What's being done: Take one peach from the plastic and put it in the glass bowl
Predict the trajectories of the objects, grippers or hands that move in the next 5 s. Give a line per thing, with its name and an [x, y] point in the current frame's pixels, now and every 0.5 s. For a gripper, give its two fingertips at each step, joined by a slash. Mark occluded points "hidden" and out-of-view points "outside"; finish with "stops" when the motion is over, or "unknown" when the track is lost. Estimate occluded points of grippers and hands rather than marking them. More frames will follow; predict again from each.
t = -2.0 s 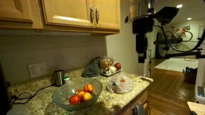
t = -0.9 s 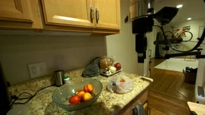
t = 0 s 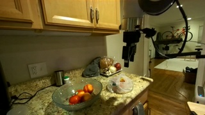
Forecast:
gripper: [131, 61]/[126, 66] [133, 58]/[128, 63] [134, 57]/[127, 63] [133, 61]/[126, 66] [133, 62]/[126, 68] [132, 66]/[125, 73] [130, 70]/[123, 76] [129, 72]/[122, 78] [127, 73]/[120, 79] stops

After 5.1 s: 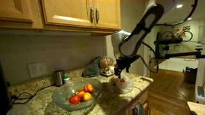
gripper: [127, 72]/[120, 78] [127, 73]/[120, 79] [128, 71]/[122, 78] [130, 70]/[123, 77] [130, 71]/[124, 78] [128, 72]/[121, 79] [125, 72]/[119, 78] [123, 72]/[116, 78] [123, 72]/[116, 78] [124, 72]/[117, 78] [124, 74]/[116, 79]

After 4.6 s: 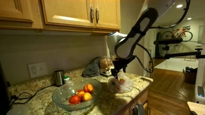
gripper: [124, 72]/[117, 78] [124, 74]/[116, 79] [124, 74]/[116, 79] [124, 77]/[116, 82] [122, 81]/[115, 86] [122, 80]/[115, 86] [122, 80]/[115, 85] [121, 81]/[115, 85] [121, 81]/[116, 84] [121, 80]/[116, 84] [119, 78]/[114, 81]

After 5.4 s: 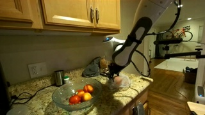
peach: [118, 80] [117, 78] [117, 76] [119, 76] [120, 76] [118, 77] [119, 78] [121, 81] [123, 84] stops
gripper: [118, 76]/[113, 80] [117, 74]/[112, 78] [116, 72]/[111, 76] [119, 71]/[114, 75] [119, 71]/[115, 76] [118, 72]/[113, 76] [117, 73]/[112, 77] [118, 71]/[110, 77] [118, 71]/[111, 77] [119, 72]/[112, 77] [121, 70]/[113, 76]

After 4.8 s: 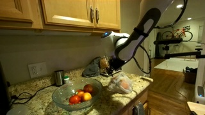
gripper: [120, 70]/[112, 76] [123, 71]/[115, 77] [126, 71]/[119, 76] [131, 71]/[123, 77] [133, 73]/[126, 79] [135, 74]/[127, 80] [134, 74]/[127, 80] [133, 73]/[126, 80] [132, 75]/[125, 81] [130, 77]/[126, 81] [128, 79]/[127, 80]

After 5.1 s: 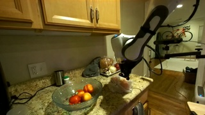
peach: [126, 85] [125, 85] [124, 85] [124, 85] [123, 85] [123, 85] [122, 85] stops
gripper: [128, 79]/[127, 79] [125, 80]/[125, 80] [124, 80]/[123, 81] [123, 80]/[123, 81] [122, 81]/[121, 81] [121, 82]/[120, 82] [121, 81]/[120, 82] [122, 80]/[119, 83] [124, 79]/[118, 85] stops

